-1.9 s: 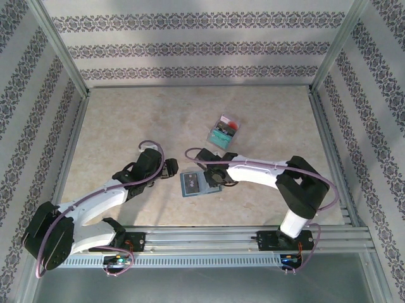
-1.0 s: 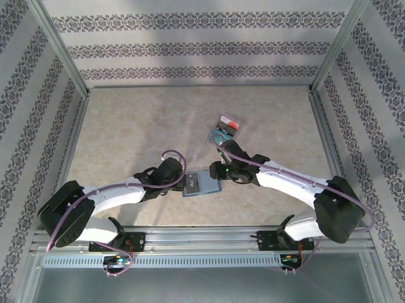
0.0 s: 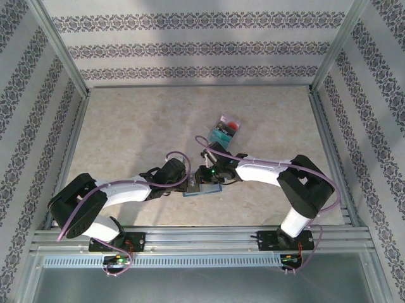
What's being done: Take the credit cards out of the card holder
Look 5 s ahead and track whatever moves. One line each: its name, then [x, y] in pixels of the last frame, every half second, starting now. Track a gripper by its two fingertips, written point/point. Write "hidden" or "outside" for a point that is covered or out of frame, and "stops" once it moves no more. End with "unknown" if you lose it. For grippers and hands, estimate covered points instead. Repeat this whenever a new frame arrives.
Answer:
black credit card: [193, 183] [193, 183] [193, 183] [193, 183] [193, 182] [195, 182] [196, 182] [197, 181] [199, 181] stops
robot's left gripper: [184, 181]/[186, 181] [185, 181]/[186, 181] [185, 181]/[186, 181] [185, 181]/[186, 181] [184, 181]/[187, 181] [183, 181]/[186, 181] [188, 175]/[191, 176] [190, 180]/[191, 180] [190, 180]/[191, 180] [193, 176]/[194, 177] [193, 179]/[194, 179]
robot's right gripper: [197, 180]/[201, 180] [197, 181]/[201, 182] [195, 181]/[198, 181] [195, 179]/[198, 179] [198, 179]/[198, 179] [201, 179]/[201, 179] [201, 179]/[202, 179] [202, 178]/[203, 178] stops

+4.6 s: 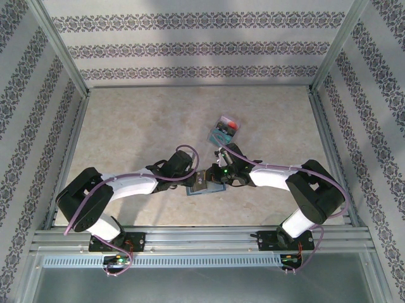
black credit card: [200, 181] [201, 179] [202, 178] [203, 176] [205, 176] [208, 173] [216, 156] [223, 134] [225, 129] stops
robot's left gripper: [193, 176]/[194, 176] [193, 179]/[194, 179] [194, 179]/[194, 179] [194, 178]/[194, 178] [194, 178]/[194, 178] [192, 176]/[192, 176] [188, 173]/[193, 174] [177, 163]/[198, 166] [167, 161]/[189, 164] [163, 161]/[185, 163] [160, 160]/[183, 162]
robot's right gripper: [205, 178]/[206, 178] [206, 176]/[207, 177] [207, 175]/[209, 175] [202, 172]/[204, 173] [204, 174]/[205, 174] [210, 173]/[211, 173] [217, 158]/[217, 158] [227, 129]/[227, 129] [226, 124]/[226, 124] stops

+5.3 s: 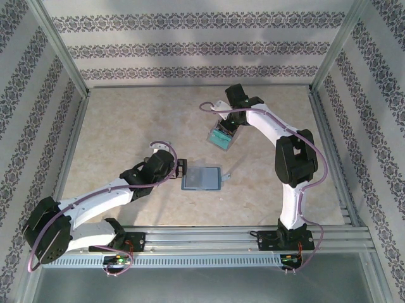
robot's left gripper: [159, 160]/[182, 162] [158, 160]/[180, 162] [157, 160]/[180, 161] [153, 160]/[176, 159] [145, 162]/[166, 158] [140, 163]/[160, 157] [137, 165]/[157, 158] [136, 165]/[157, 158] [135, 165]/[156, 157] [135, 165]/[156, 158] [144, 163]/[162, 159]
robot's right gripper: [226, 126]/[226, 126] [226, 127]/[227, 126] [225, 129]/[229, 125] [219, 134]/[229, 128] [205, 160]/[219, 154] [191, 181]/[204, 176] [186, 180]/[199, 175] [187, 183]/[199, 178] [191, 181]/[197, 178] [199, 178]/[207, 174] [212, 178]/[220, 175]

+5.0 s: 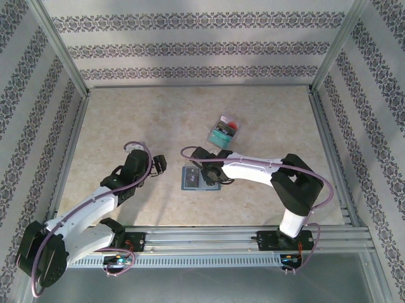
robot's left gripper: [144, 163]/[161, 159] [172, 172]/[181, 172] [182, 176]/[186, 177] [182, 180]/[185, 180] stops
robot's right gripper: [212, 178]/[220, 175] [217, 171]/[222, 170] [204, 173]/[207, 173] [198, 179]/[202, 179] [197, 179]/[201, 179] [197, 180]/[202, 180] [196, 178]/[199, 178] stops

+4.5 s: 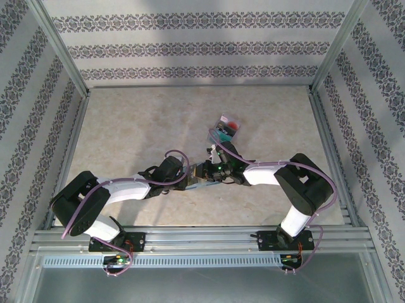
robot's left gripper: [183, 180]/[186, 181] [183, 180]/[186, 180] [183, 180]/[185, 180] [184, 177]/[187, 178] [188, 175]/[191, 176] stops

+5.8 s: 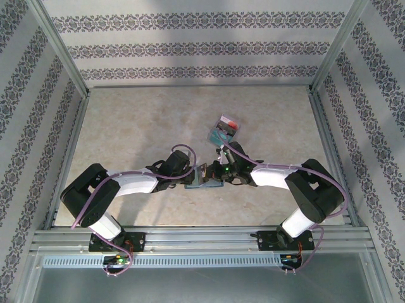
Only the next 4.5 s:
black credit card: [203, 174] [205, 174] [206, 174] [211, 164] [217, 147] [223, 130] stops
robot's left gripper: [189, 174]/[192, 174] [188, 171]/[194, 172] [189, 171]/[192, 171] [187, 172]/[193, 172] [183, 169]/[196, 170] [176, 168]/[196, 169] [174, 168]/[194, 168] stops
robot's right gripper: [205, 175]/[205, 175] [207, 176]/[207, 176] [208, 175]/[208, 175] [215, 169]/[215, 169] [231, 144]/[231, 144] [228, 129]/[228, 128] [230, 128]/[230, 127] [228, 129]/[229, 129] [229, 130]/[231, 128] [229, 128]/[234, 124]

